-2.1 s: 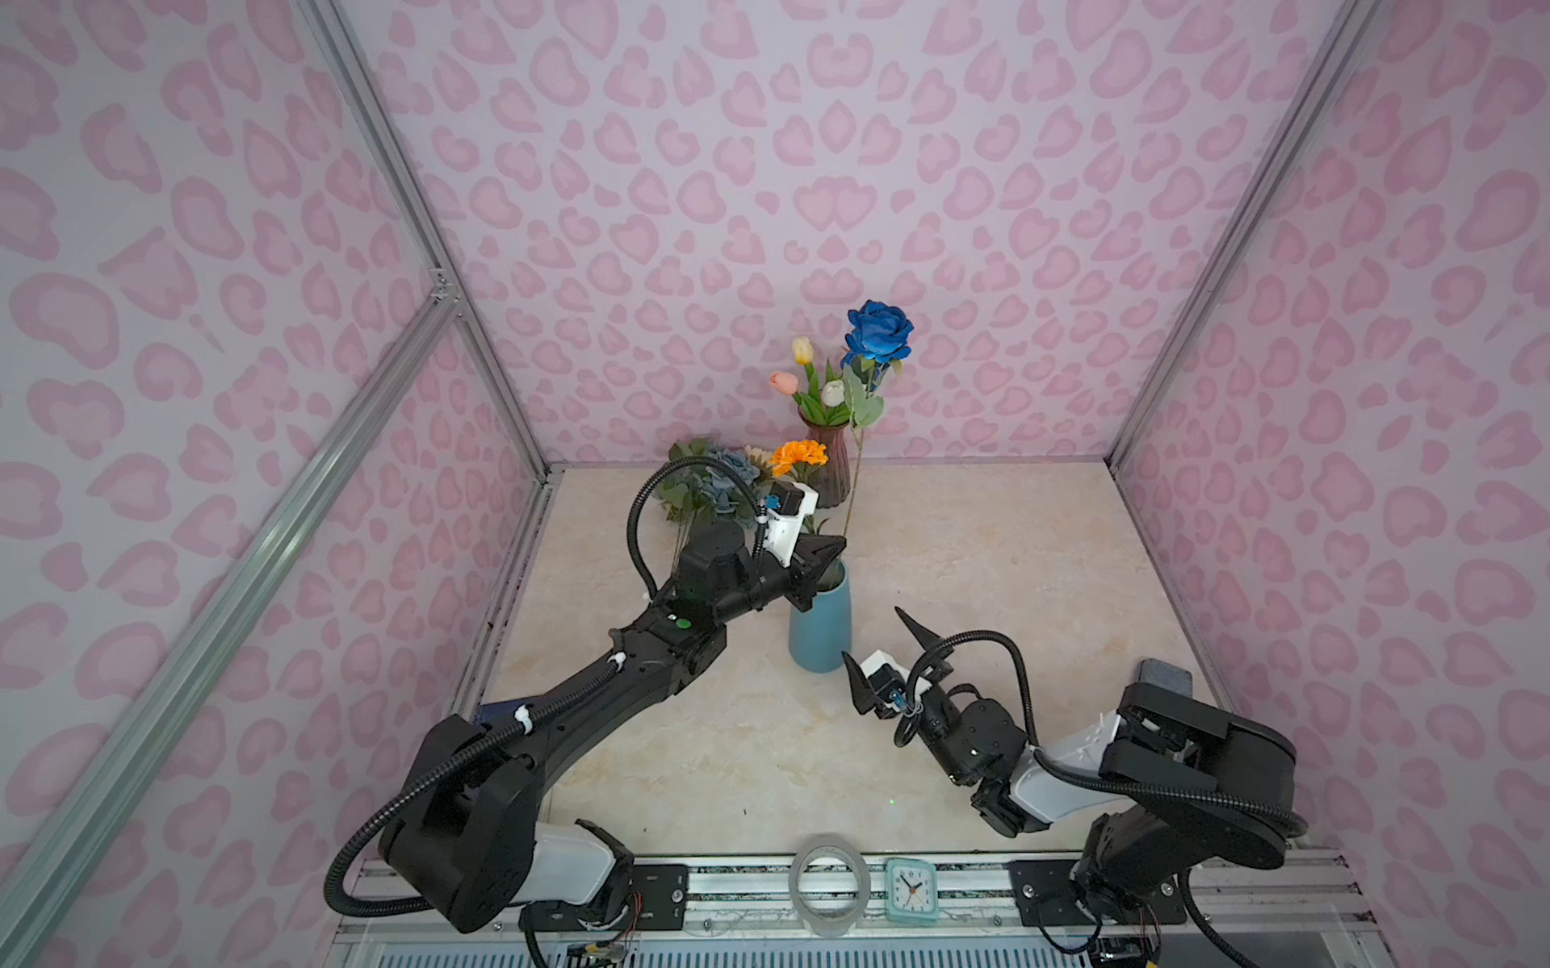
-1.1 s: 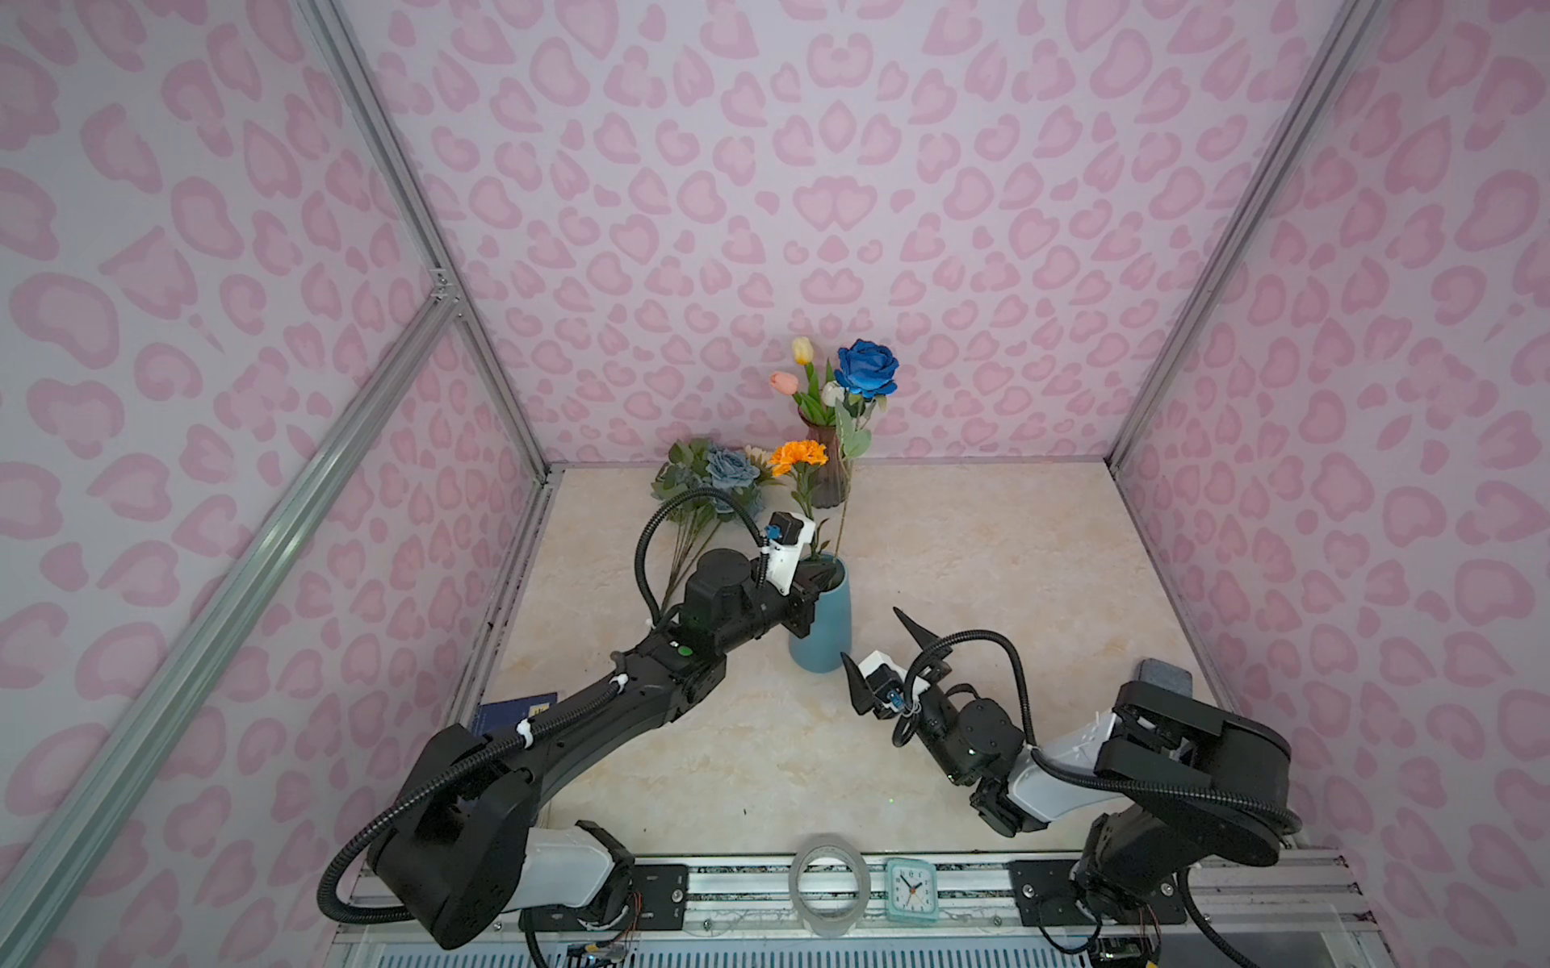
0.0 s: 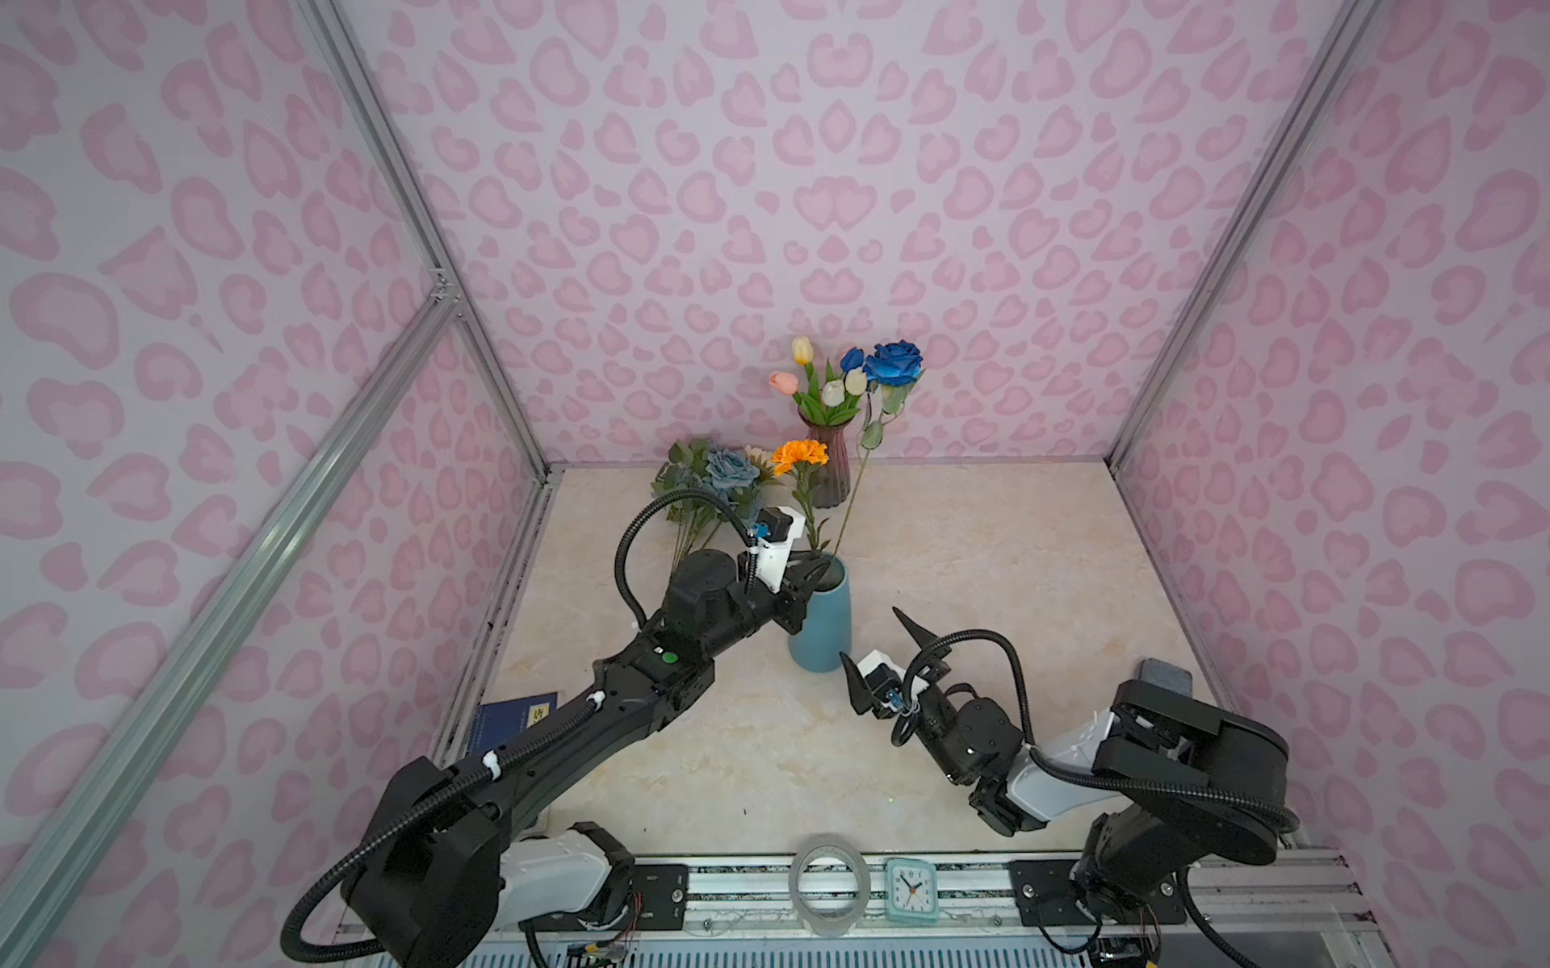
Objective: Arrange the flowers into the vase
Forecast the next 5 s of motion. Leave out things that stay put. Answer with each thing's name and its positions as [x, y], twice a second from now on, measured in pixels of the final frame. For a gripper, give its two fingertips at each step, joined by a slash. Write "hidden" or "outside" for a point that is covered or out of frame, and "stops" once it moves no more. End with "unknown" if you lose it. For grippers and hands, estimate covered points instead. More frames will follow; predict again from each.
light blue rose bouquet: [702, 511] [702, 511] [702, 511] [702, 511] [705, 491] [655, 478] [625, 502] stops
robot's left gripper: [821, 554]/[831, 561] [702, 494]/[729, 500] [673, 566]/[684, 566] [667, 599]/[676, 600] [670, 578]/[673, 579] [632, 562]/[637, 562] [594, 591]/[618, 592] [605, 551]/[639, 552] [673, 555]/[707, 563] [692, 565]/[700, 567] [695, 582]/[697, 582]

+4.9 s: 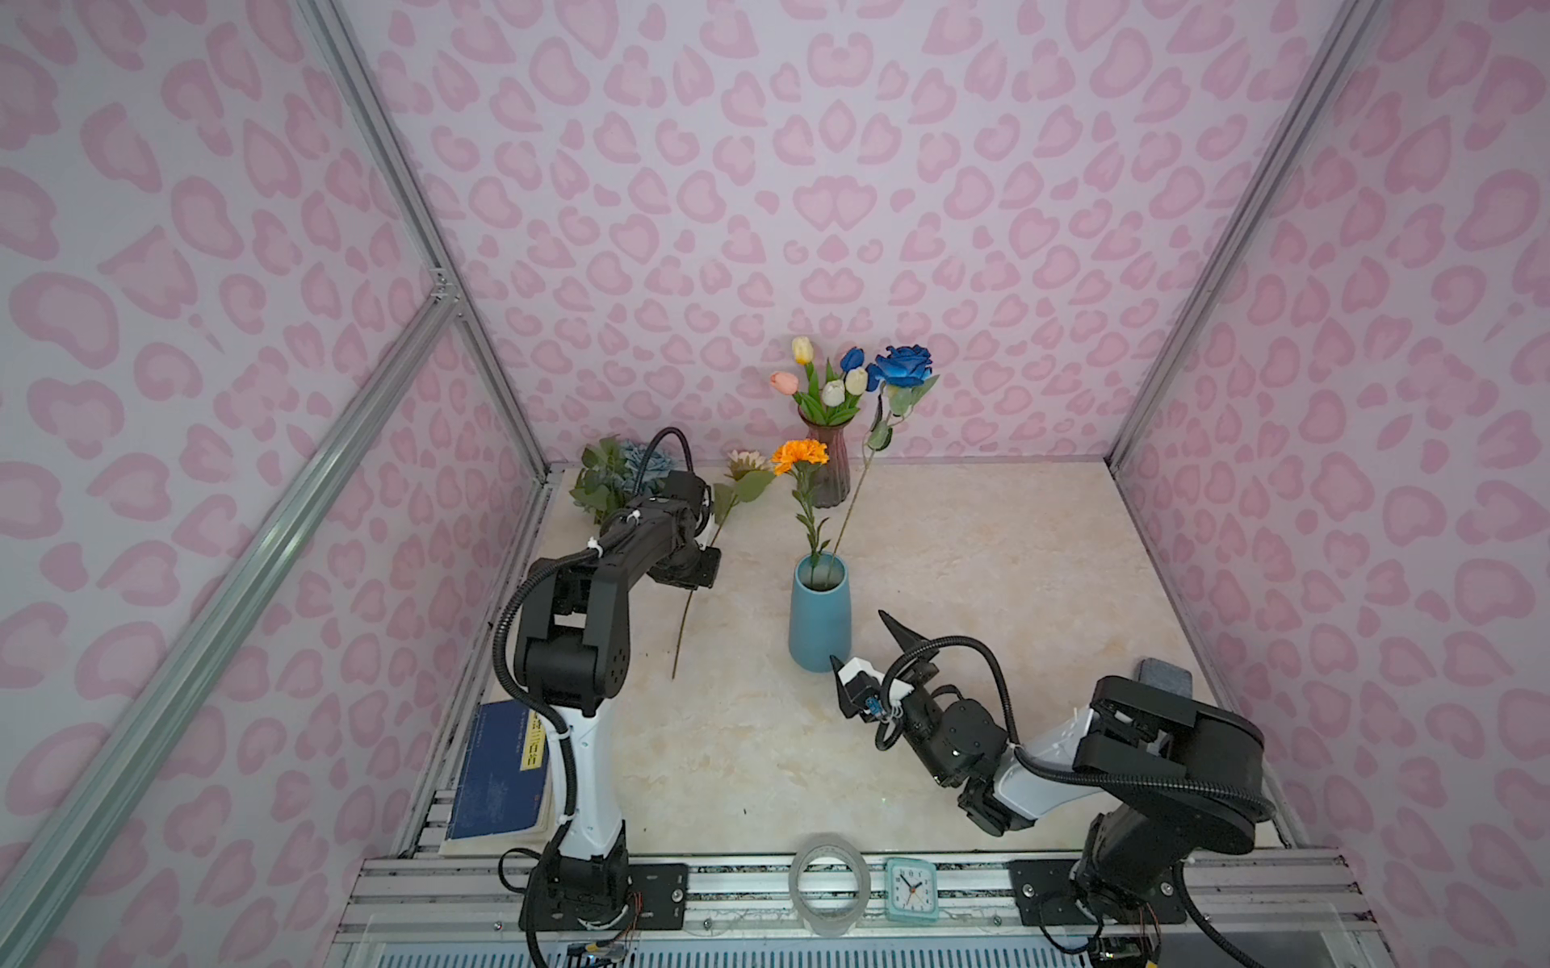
cream sunflower: [717, 535] [713, 507] [708, 458] [703, 405] [715, 373] [770, 360] [782, 394] [792, 421] [806, 448] [776, 497] [770, 497]
robot's left gripper: [696, 582]/[697, 582] [695, 576]/[697, 576] [704, 531]/[707, 531] [714, 512]/[716, 513] [742, 491]/[744, 492] [800, 477]/[802, 479] [801, 496]/[803, 498] [797, 514]/[799, 515] [801, 537]/[805, 540] [794, 554]/[801, 559] [772, 545]/[796, 558]
robot's right gripper: [834, 656]/[880, 614] [834, 651]/[881, 610] [834, 649]/[881, 609] [858, 624]/[916, 587] [872, 622]/[926, 587] [872, 624]/[927, 589] [874, 623]/[929, 588] [869, 629]/[923, 592] stops

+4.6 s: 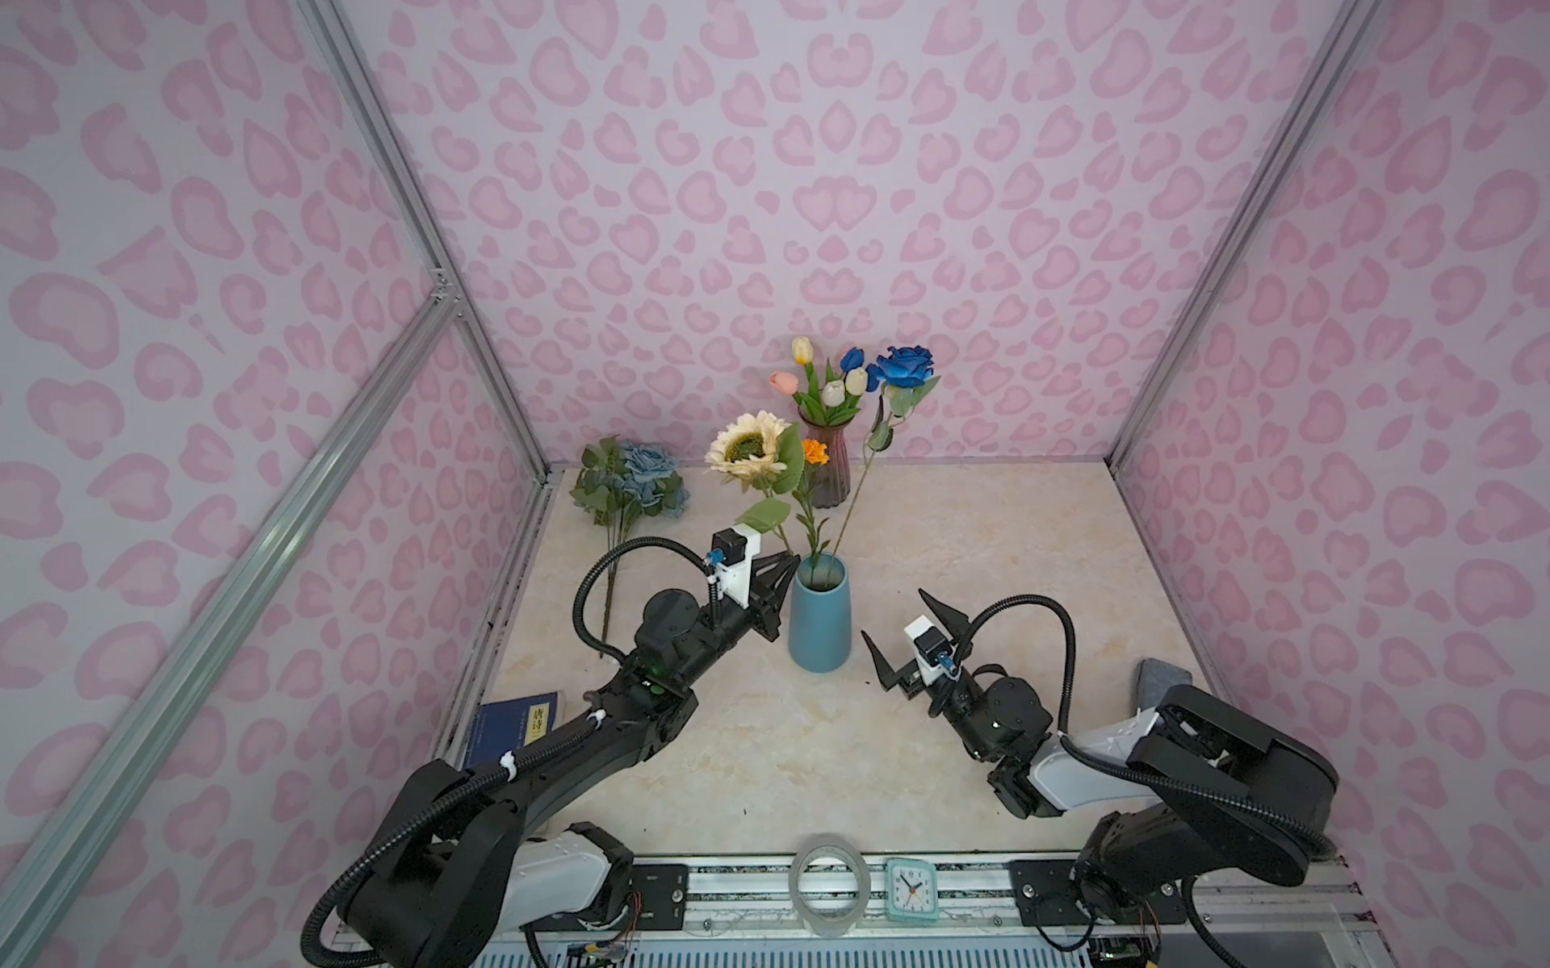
robot's left gripper: [793, 555]/[800, 560] [770, 540]/[795, 553] [771, 521]/[784, 527] [789, 513]/[799, 519] [776, 507]/[806, 524] [723, 540]/[771, 569] [610, 564]/[650, 556] [594, 578]/[630, 573] [594, 601]/[625, 600] [609, 594]/[618, 594] [609, 598]/[614, 598]
robot's right gripper: [865, 631]/[919, 593] [864, 633]/[917, 595] [863, 632]/[917, 594] [863, 633]/[916, 594] [862, 634]/[916, 595] [861, 635]/[915, 596] [856, 640]/[910, 600] [852, 647]/[905, 604] [845, 654]/[895, 609] stops

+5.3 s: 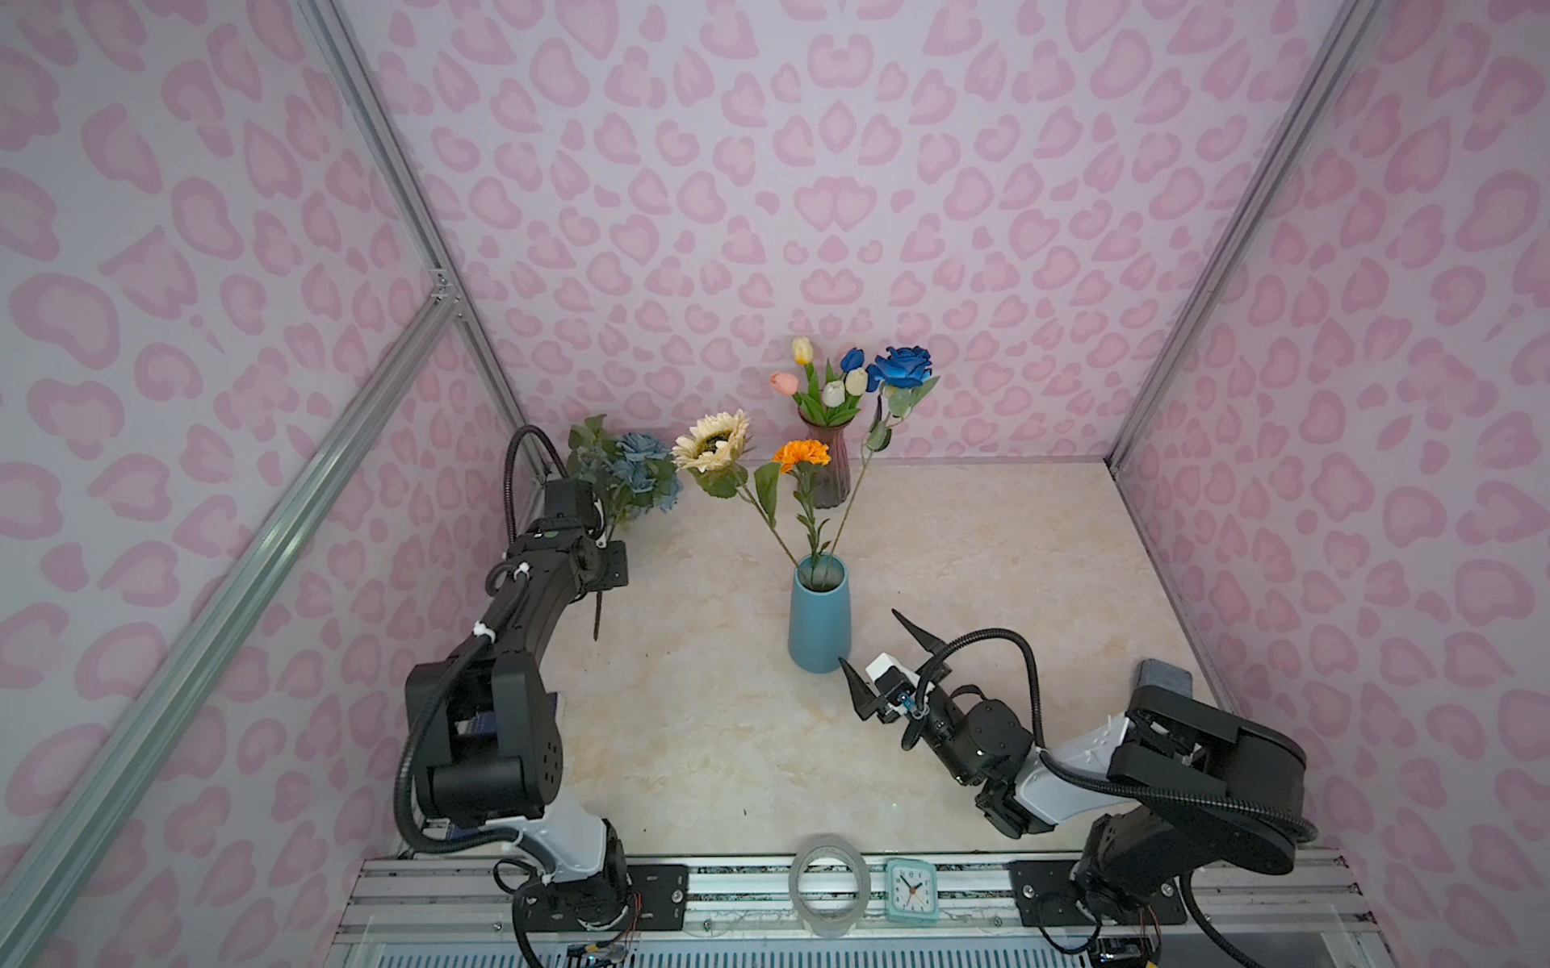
light blue rose bouquet: [618, 496] [591, 421] [634, 359] [708, 363] [768, 394] [798, 407] [812, 411] [810, 418] [802, 423] [835, 440] [861, 447]
robot's left gripper: [600, 571]/[605, 570] [581, 525]/[588, 524] [605, 501]/[612, 501] [687, 530]/[693, 535] [749, 554]/[754, 560] [776, 552]/[780, 560] [784, 552]/[788, 559] [789, 549]/[792, 556] [792, 547]/[796, 554] [792, 544]/[798, 555] [787, 532]/[805, 561]
robot's right gripper: [842, 657]/[892, 613] [844, 655]/[894, 612] [842, 655]/[893, 611] [844, 644]/[900, 600] [862, 577]/[897, 519] [803, 577]/[811, 523] [777, 568]/[782, 524] [776, 553]/[780, 527] [777, 547]/[780, 529] [786, 538]/[788, 527] [788, 538]/[789, 529]

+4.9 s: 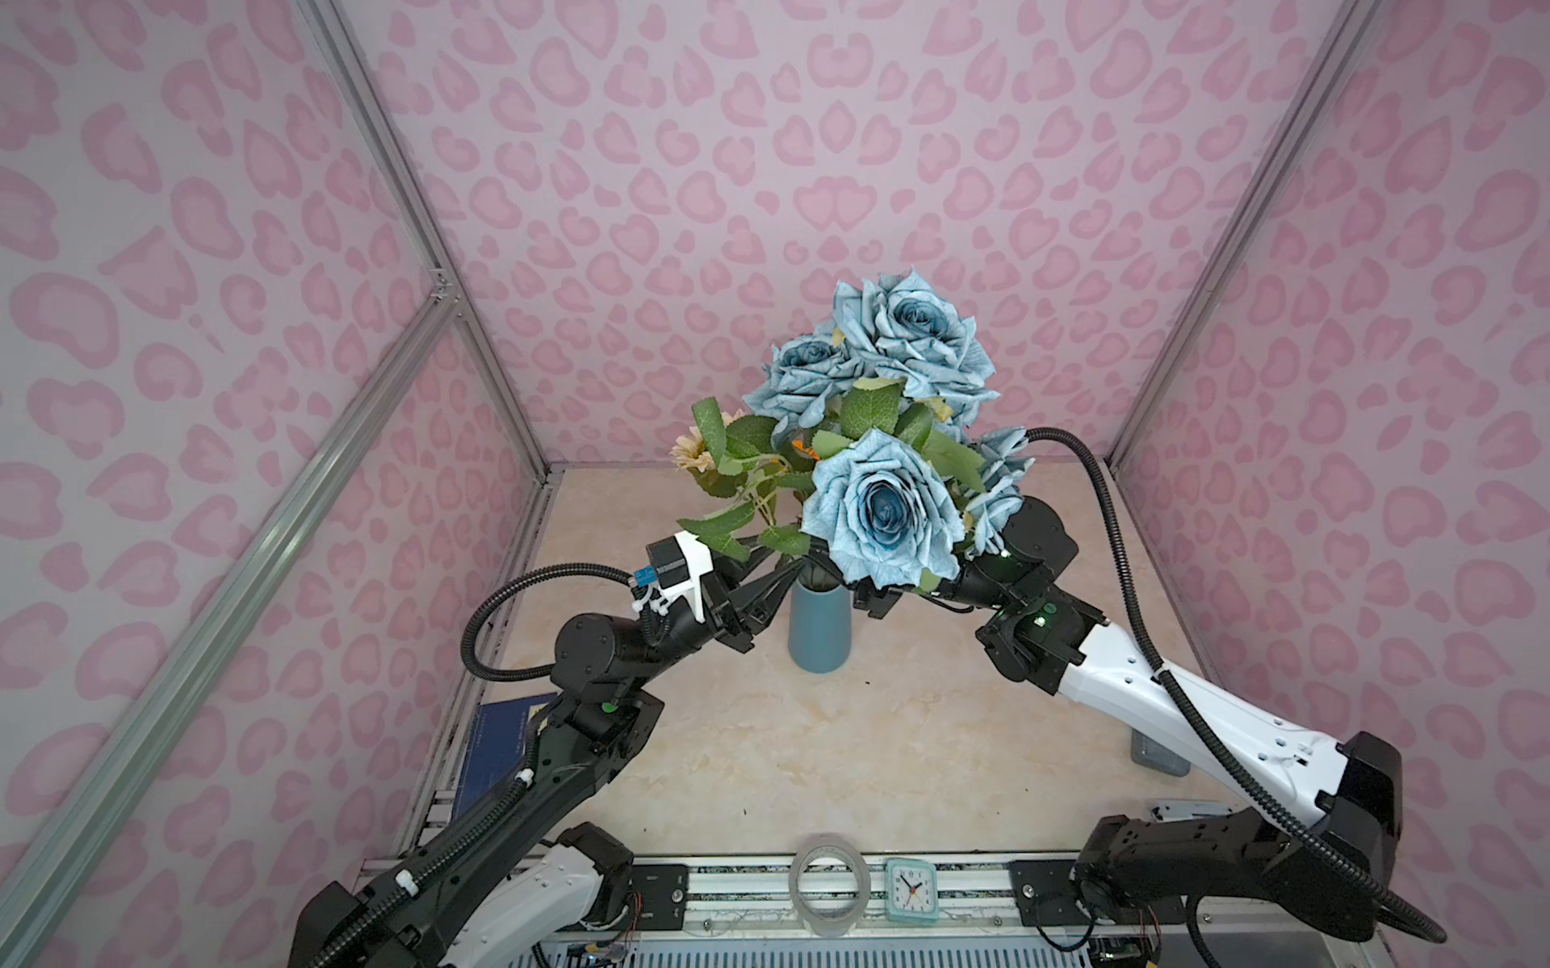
light blue rose bouquet: [862, 453] [856, 426] [849, 399] [840, 398] [826, 436] [838, 474] [828, 499] [819, 528] [794, 536] stops
robot's left gripper: [787, 533]/[803, 561] [780, 536]/[799, 565] [746, 546]/[780, 585] [757, 566]/[795, 607] [763, 560]/[800, 601] [763, 559]/[801, 600] [756, 559]/[794, 600] [735, 562]/[778, 597] [725, 561]/[770, 593] [716, 565]/[763, 597] [715, 571]/[761, 601]
robot's right gripper: [787, 538]/[789, 528] [793, 532]/[795, 525] [813, 501]/[815, 496] [826, 487]/[829, 483] [829, 526]/[832, 523] [830, 553]/[833, 548] [825, 565]/[828, 559] [819, 582]/[829, 565] [831, 589]/[851, 556] [840, 620]/[868, 573] [817, 613]/[848, 563]

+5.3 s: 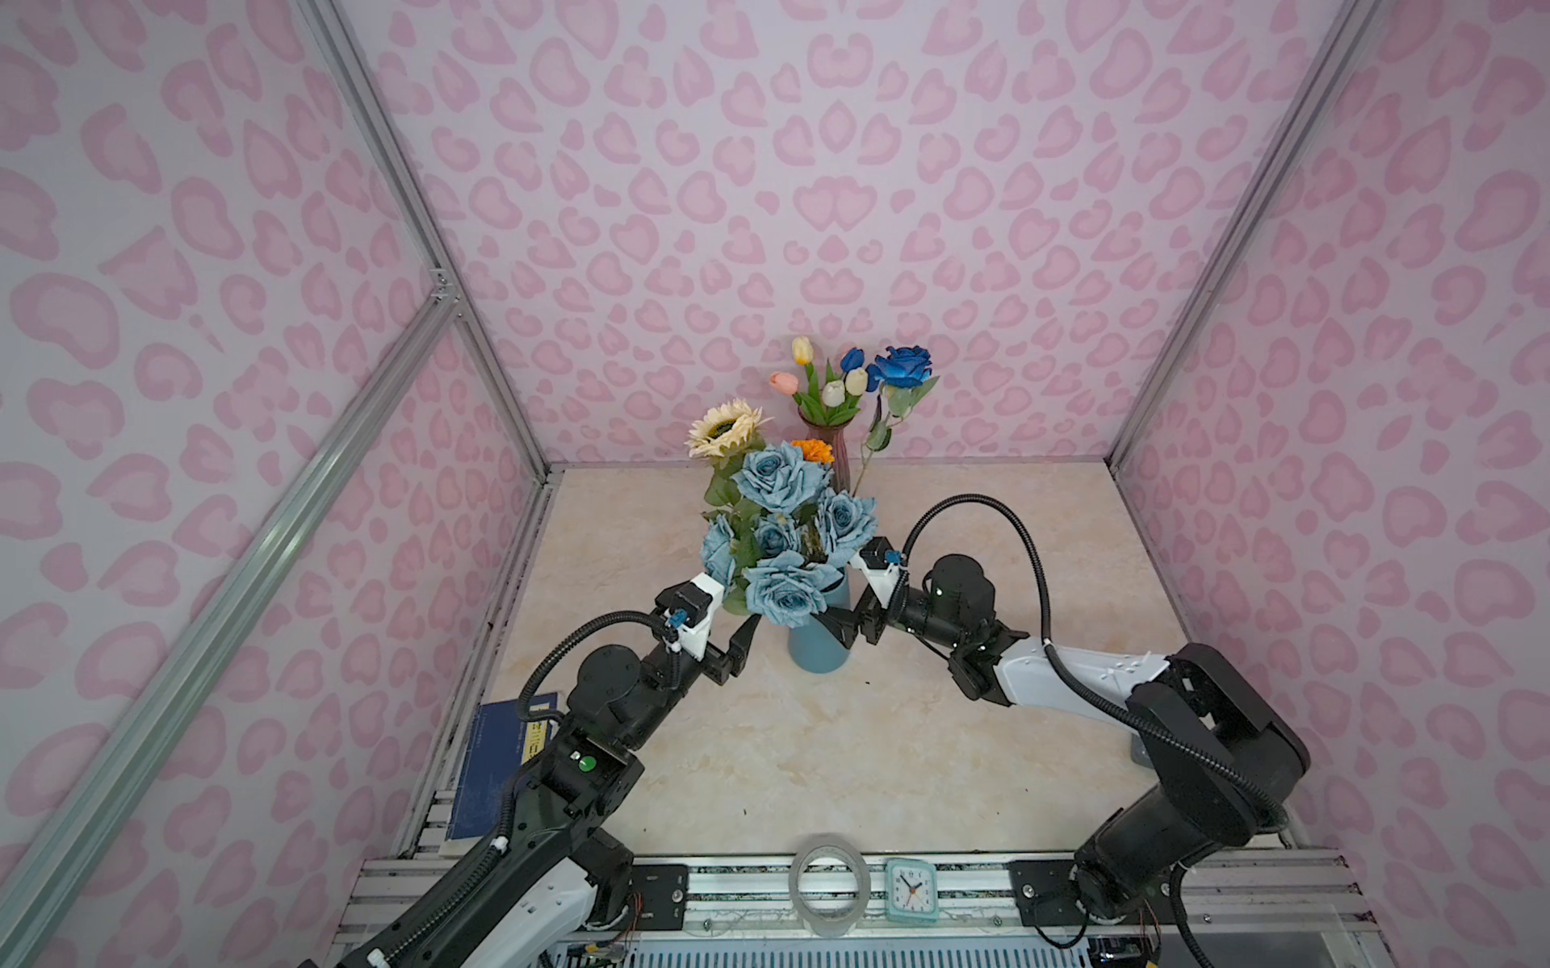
dark blue rose: [879, 445] [879, 444] [889, 437] [937, 408] [986, 378] [1057, 354] [1069, 346] [1058, 343] [1041, 332] [1053, 343] [1058, 348]
light blue rose bouquet: [787, 540] [786, 539] [792, 529] [830, 488] [894, 448] [953, 405] [967, 387] [957, 375] stops
cream sunflower: [758, 489] [760, 486] [770, 477] [815, 442] [891, 404] [959, 368] [978, 349] [973, 342] stops
teal vase: [821, 615] [821, 614] [829, 606] [870, 574] [925, 542] [968, 513] [964, 491] [953, 479] stops
orange flower: [814, 503] [814, 503] [823, 494] [868, 461] [942, 433] [998, 401] [1007, 387] [998, 382] stops
robot's right gripper: [806, 604]/[836, 554] [798, 596]/[823, 552] [801, 594]/[822, 554] [837, 559]/[863, 525] [905, 510]/[937, 483] [954, 466]/[990, 448] [959, 441]/[997, 430] [937, 429]/[975, 420] [930, 421]/[969, 410] [934, 431]/[973, 421] [934, 436]/[975, 424]

